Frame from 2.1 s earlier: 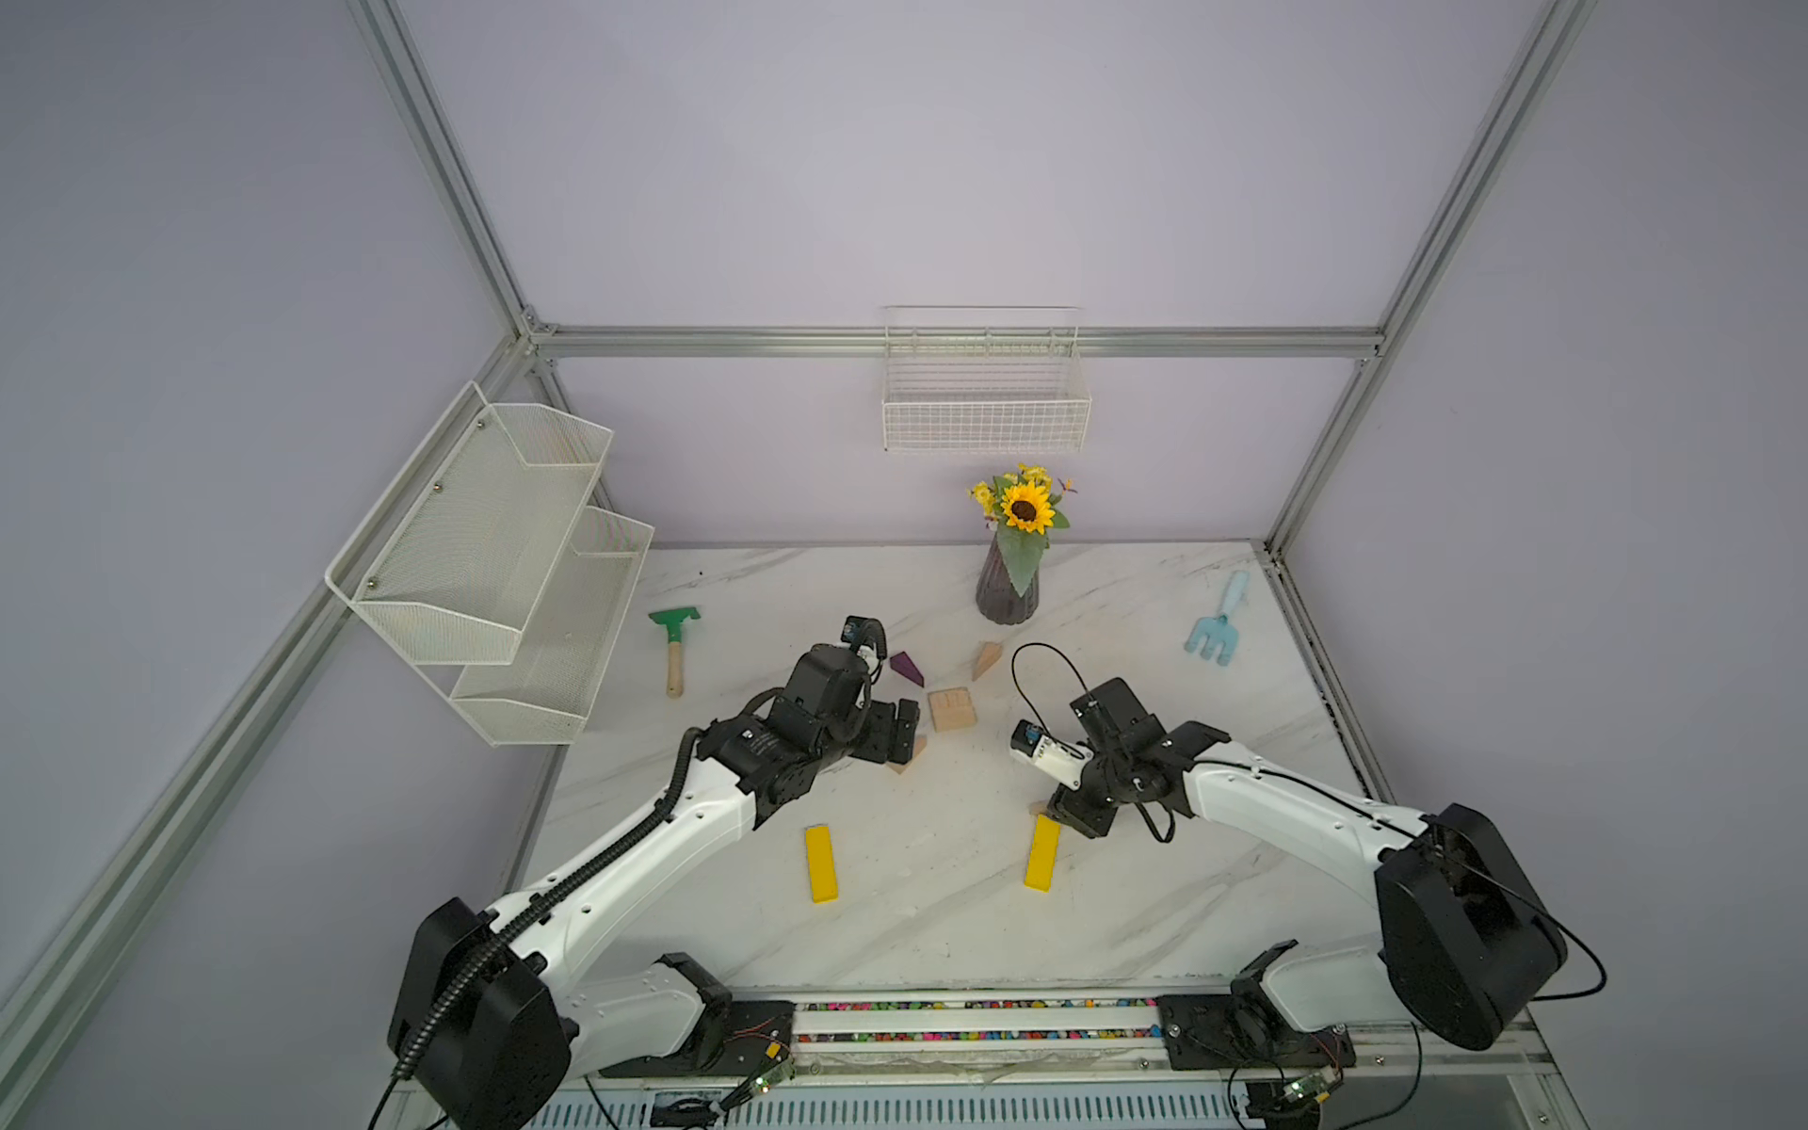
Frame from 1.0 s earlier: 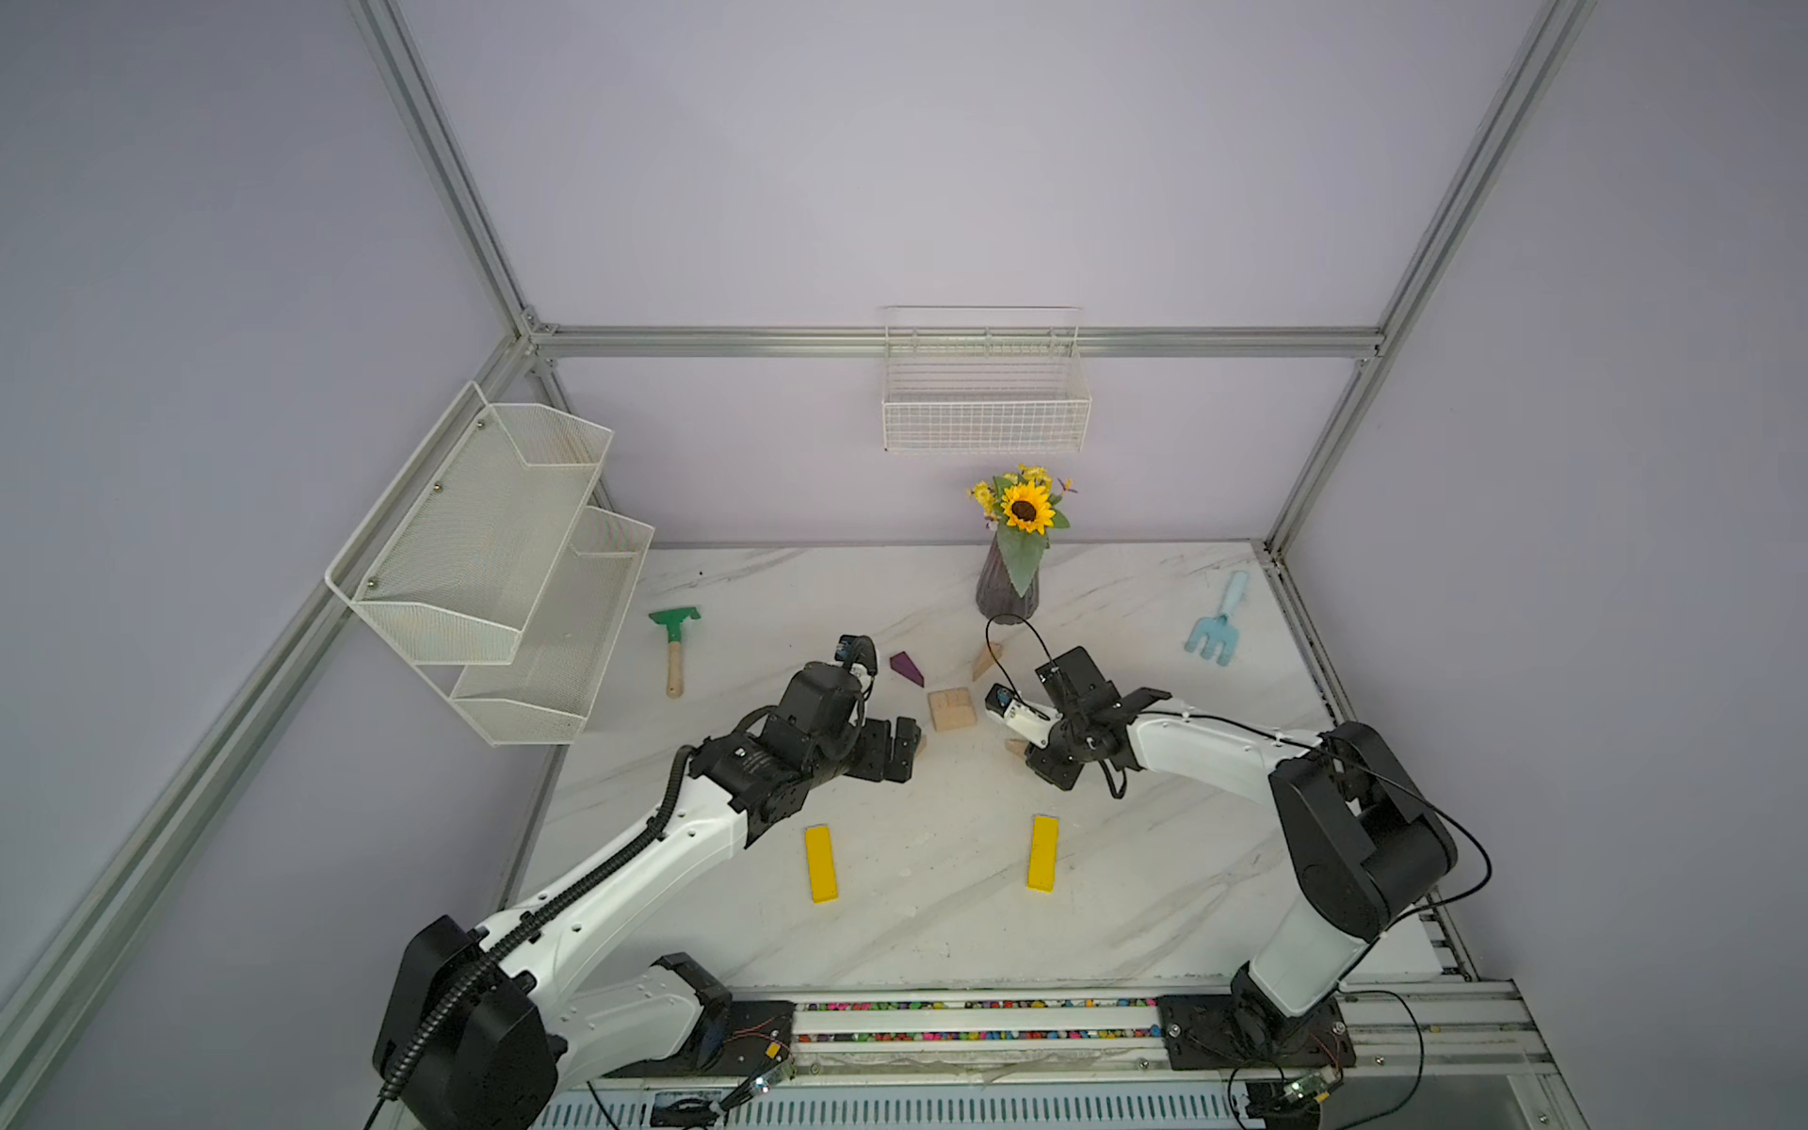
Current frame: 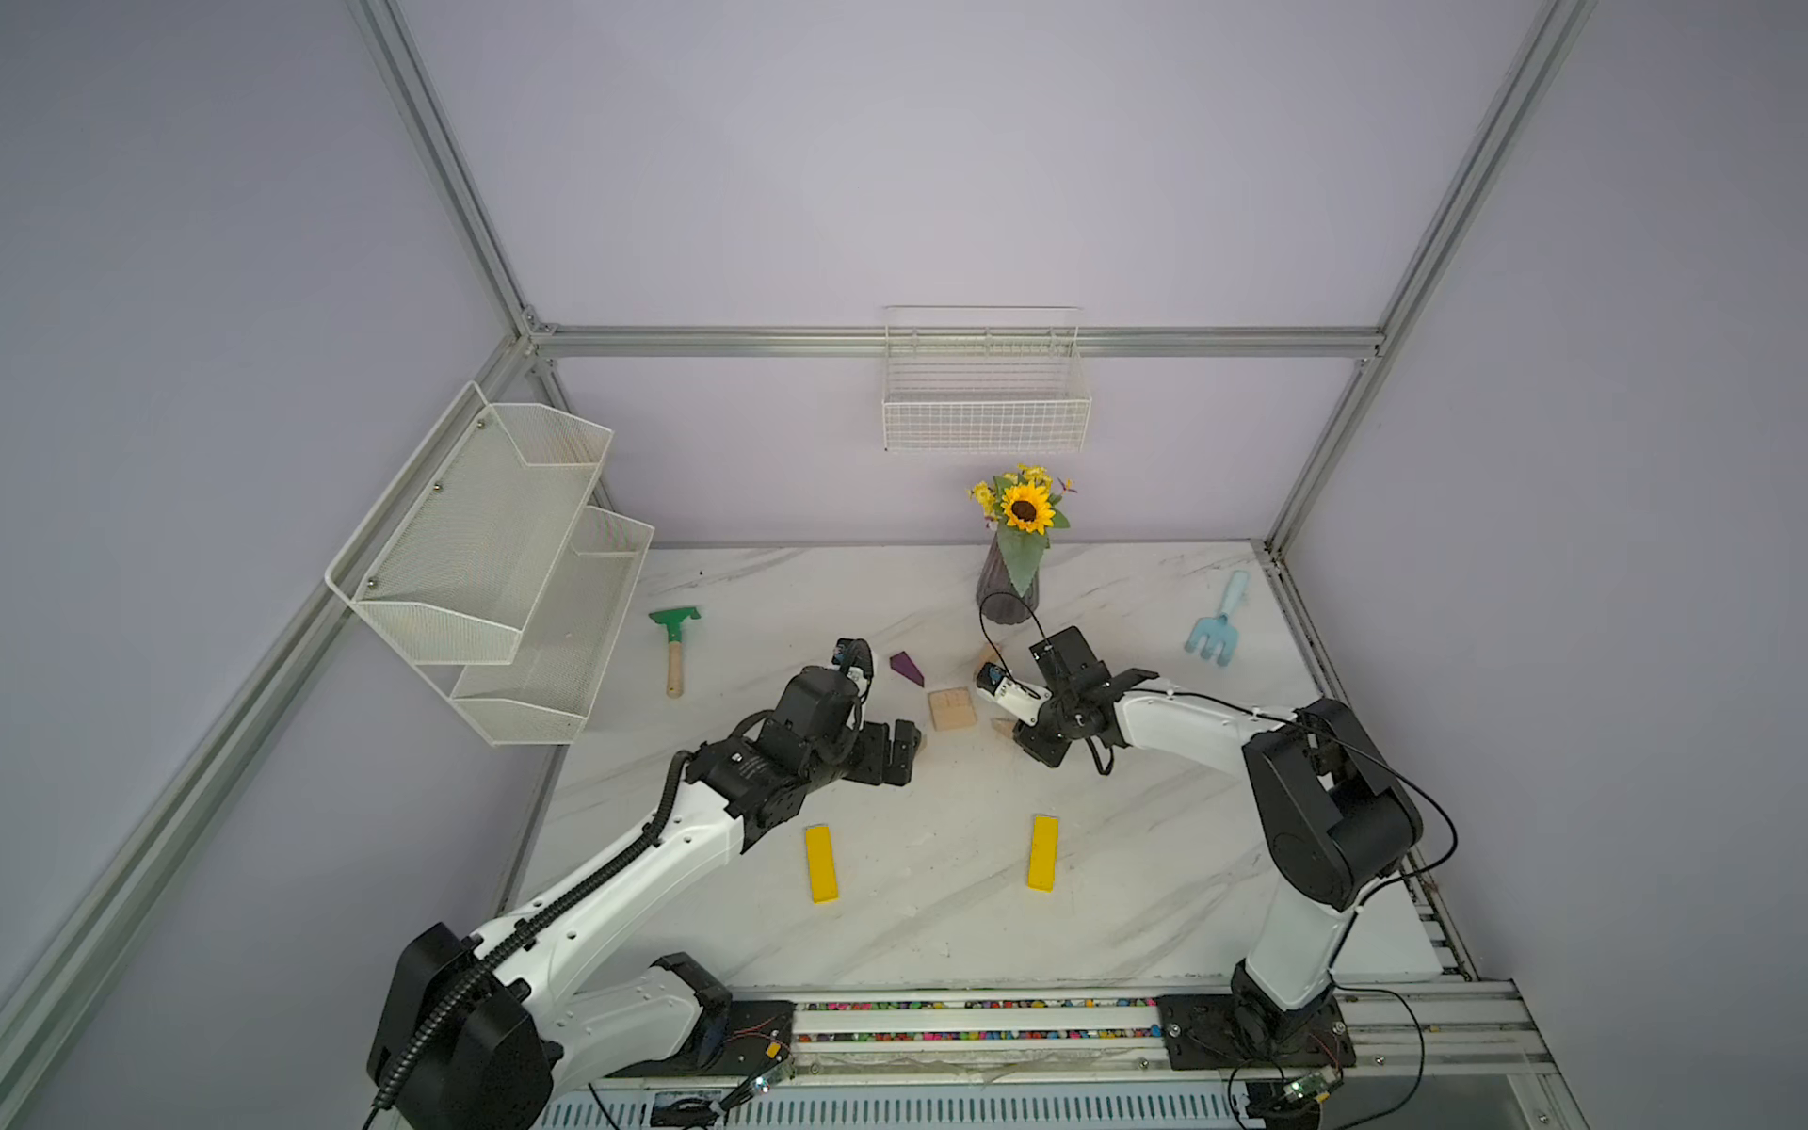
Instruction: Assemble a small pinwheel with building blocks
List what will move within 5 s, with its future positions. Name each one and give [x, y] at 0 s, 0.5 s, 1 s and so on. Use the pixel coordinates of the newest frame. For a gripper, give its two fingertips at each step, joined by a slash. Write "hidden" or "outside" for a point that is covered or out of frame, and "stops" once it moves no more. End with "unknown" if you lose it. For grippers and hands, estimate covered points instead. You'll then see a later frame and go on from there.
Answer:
yellow rectangular block: [1042, 850] [1042, 850] [1042, 850] [1042, 850] [1042, 850] [1042, 850] [1019, 831] [989, 777] stops
robot's right gripper: [1016, 740]/[1023, 726] [1013, 745]/[1023, 726] [1008, 720]/[1029, 690] [1008, 759]/[1045, 754] [997, 838]/[1032, 845] [1020, 836]/[1057, 846] [1004, 830]/[1021, 834] [975, 777]/[996, 778] [967, 754]/[992, 754] stops

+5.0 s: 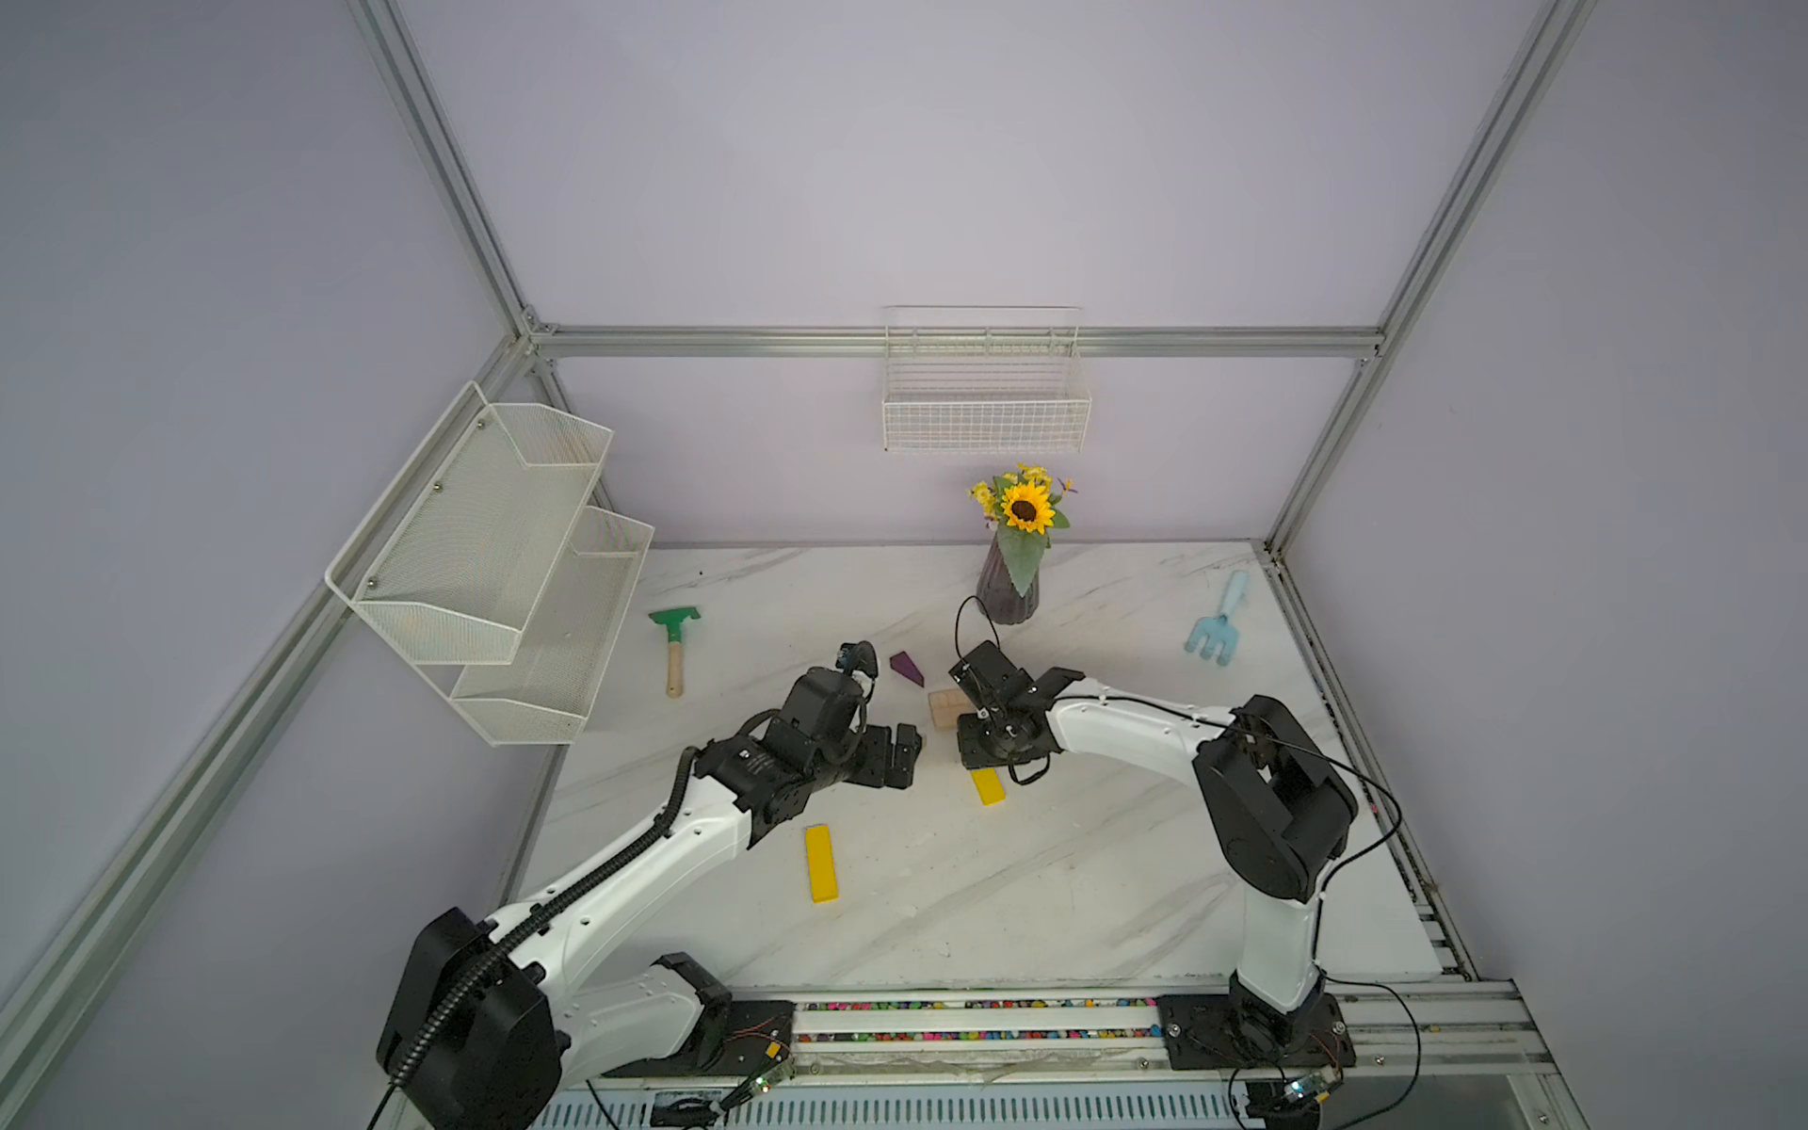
robot's left gripper: [851, 732]/[920, 743] [848, 736]/[918, 747] [847, 738]/[916, 749] [847, 738]/[916, 748] [847, 738]/[917, 748] [847, 738]/[917, 748] [847, 738]/[917, 748] [847, 738]/[917, 748] [847, 738]/[917, 748] [838, 733]/[909, 741] [712, 735]/[790, 716]
robot's right gripper: [965, 752]/[991, 750] [961, 754]/[978, 753] [949, 744]/[965, 744] [941, 735]/[969, 734] [939, 748]/[968, 746] [947, 750]/[970, 749] [947, 747]/[970, 747] [949, 744]/[971, 744] [946, 743]/[970, 742] [941, 728]/[974, 727] [831, 814]/[868, 801]

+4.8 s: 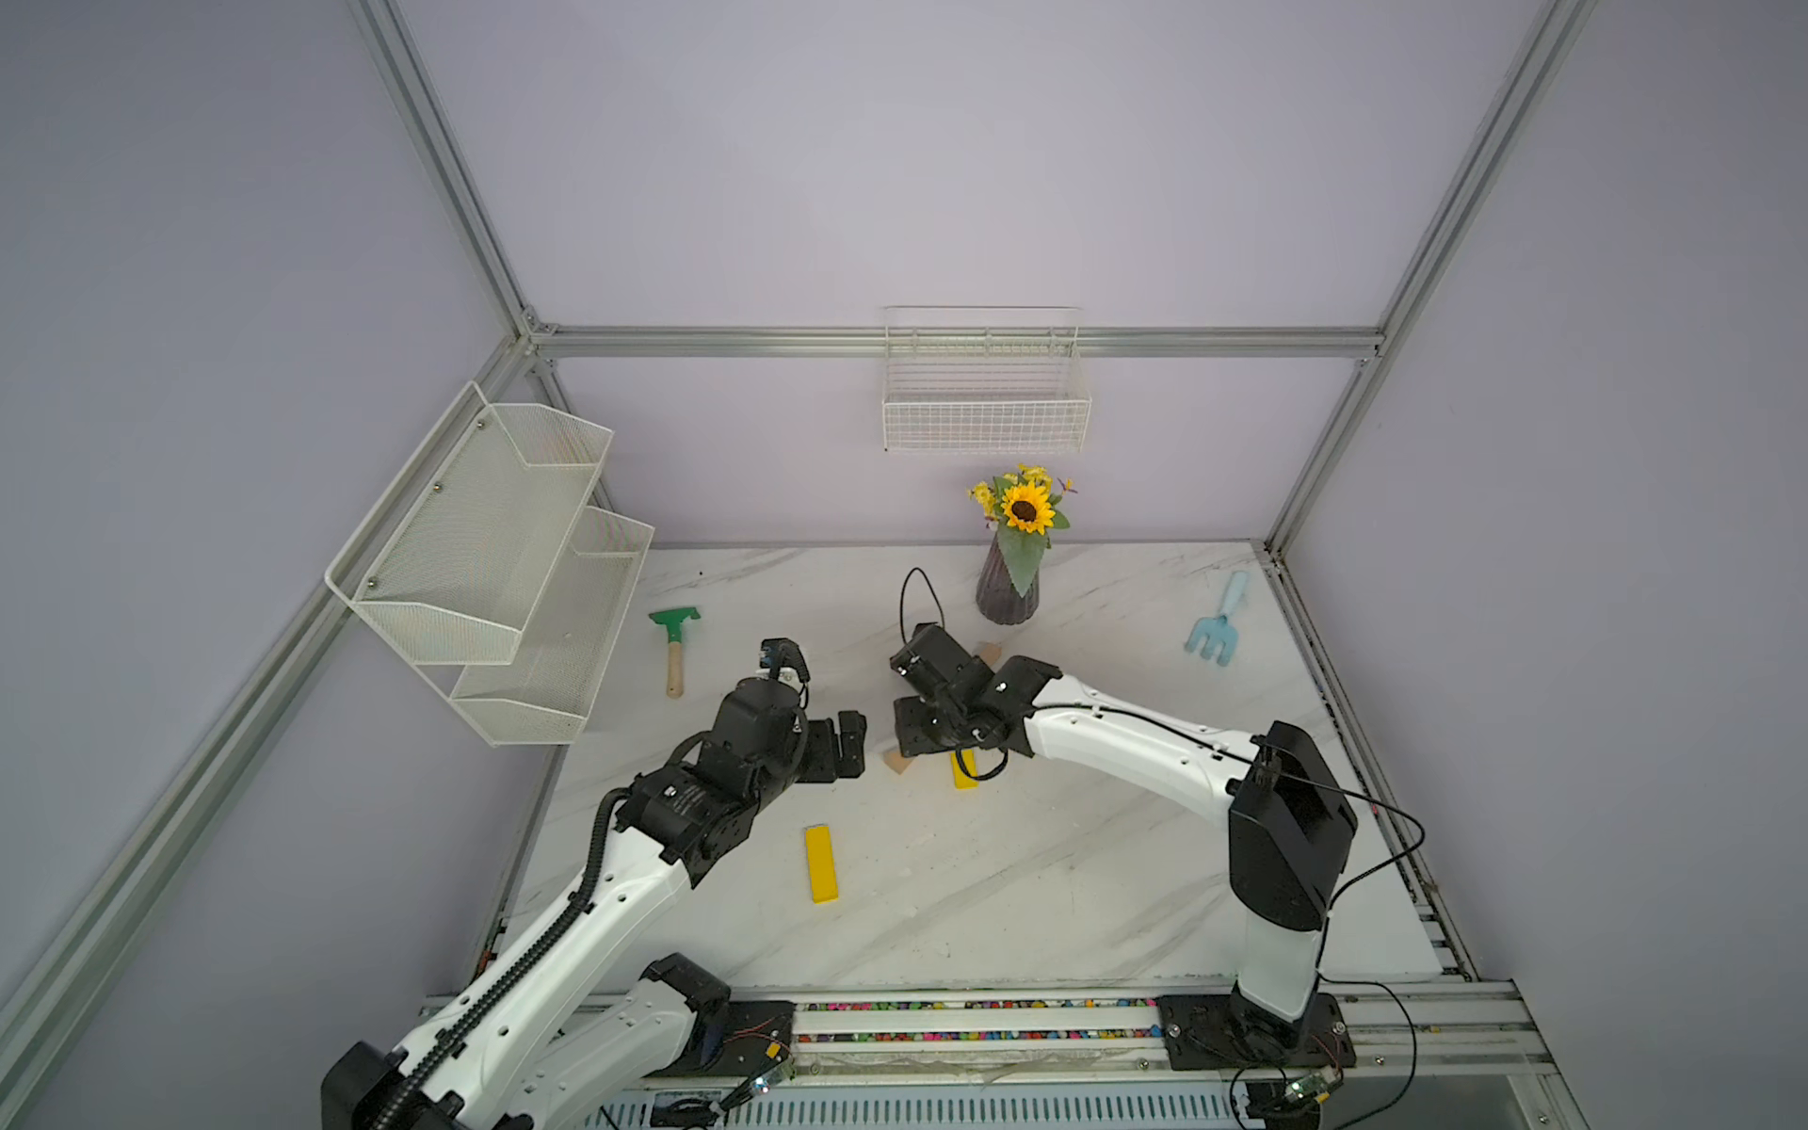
yellow rectangular block: [819, 862] hidden hidden hidden hidden [977, 844] [977, 837] [972, 824] stops
robot's left gripper: [789, 724]/[864, 722] [668, 768]/[746, 736] [660, 793]/[737, 757] [682, 800]/[757, 767] [712, 804]/[783, 776] stops
robot's right gripper: [894, 734]/[930, 729] [806, 877]/[842, 860] [795, 879]/[821, 868] [902, 886]/[922, 881] [967, 863]/[988, 862] [968, 832]/[997, 832] [962, 818]/[985, 817] [958, 804]/[980, 804] [957, 802]/[979, 801] [954, 800]/[981, 799] [958, 770]/[993, 769]

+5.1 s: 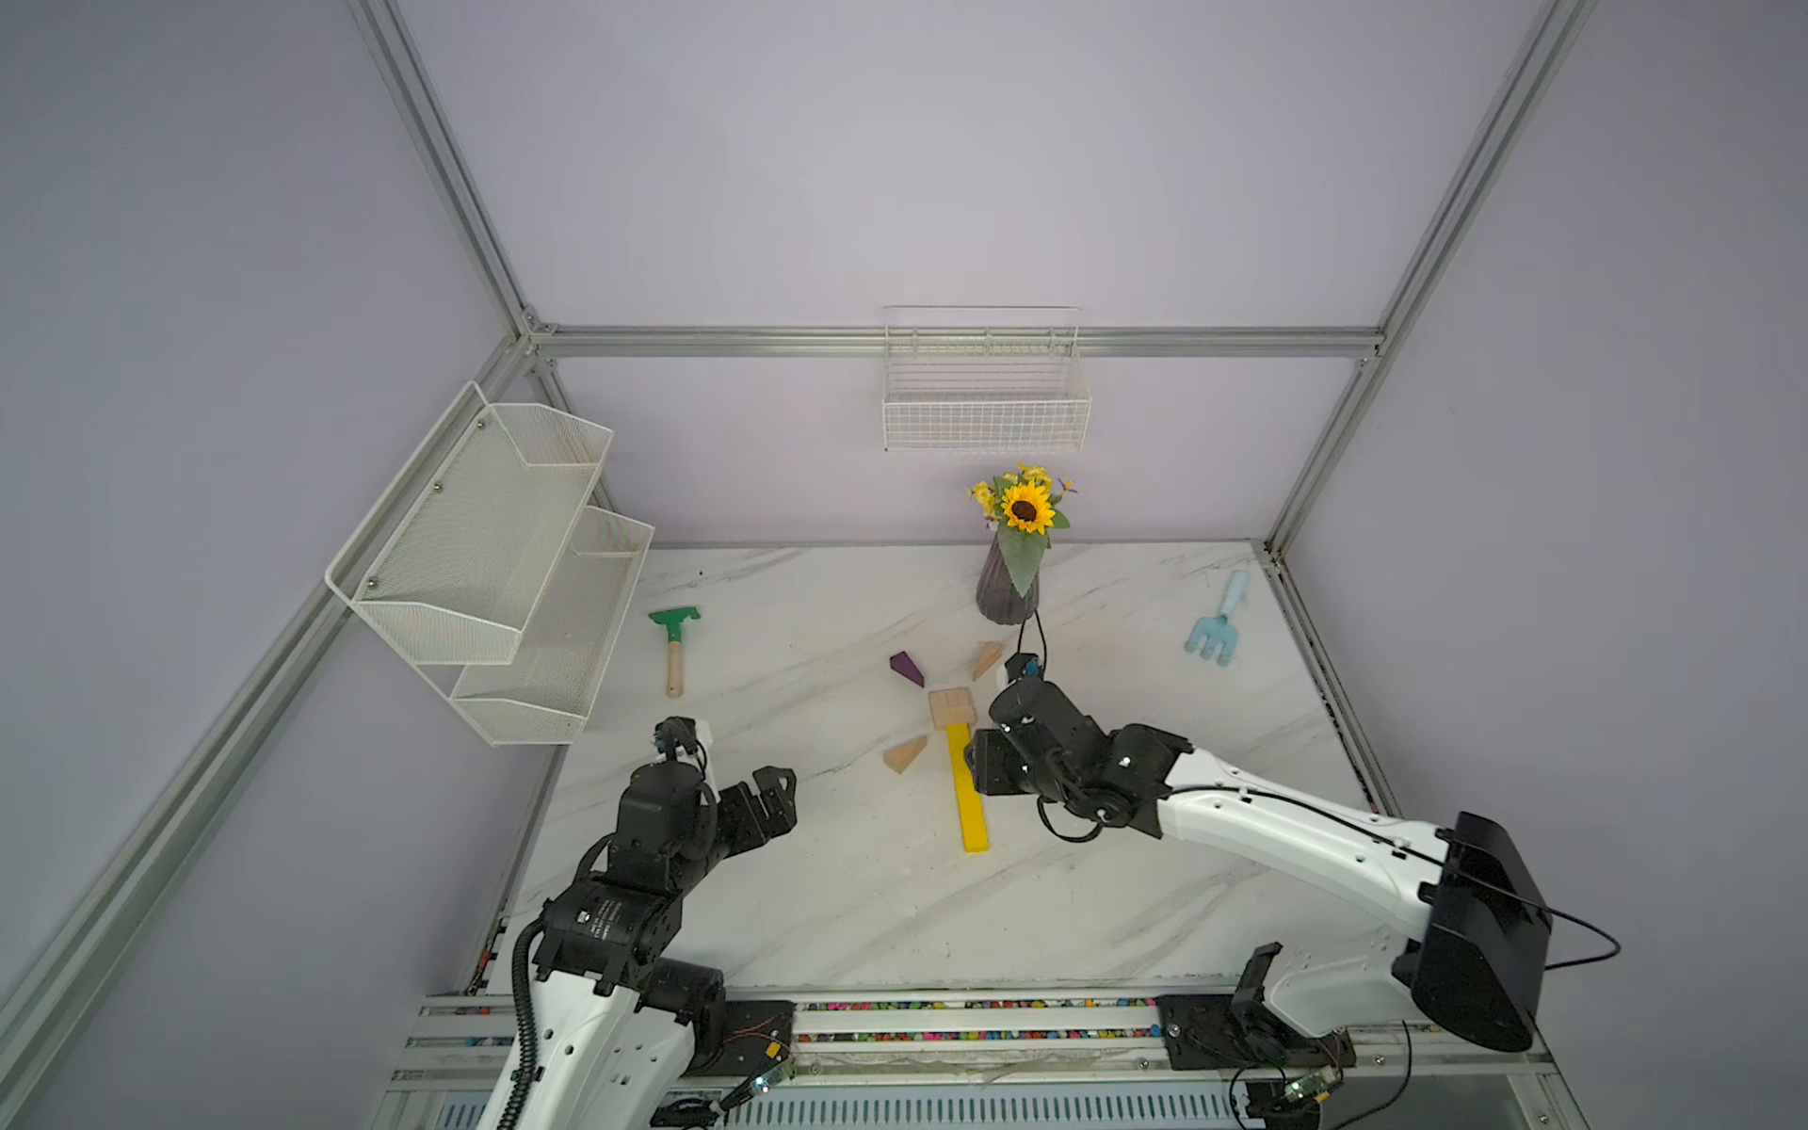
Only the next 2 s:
robot's left gripper: [725, 801]/[794, 776] [730, 778]/[799, 760] [698, 688]/[774, 680] [682, 714]/[752, 704] [694, 698]/[763, 695]
robot's right gripper: [967, 753]/[1000, 753] [1028, 766]/[1035, 766] [1155, 642]/[1195, 652] [1182, 661]/[1248, 672] [1185, 645]/[1252, 654]

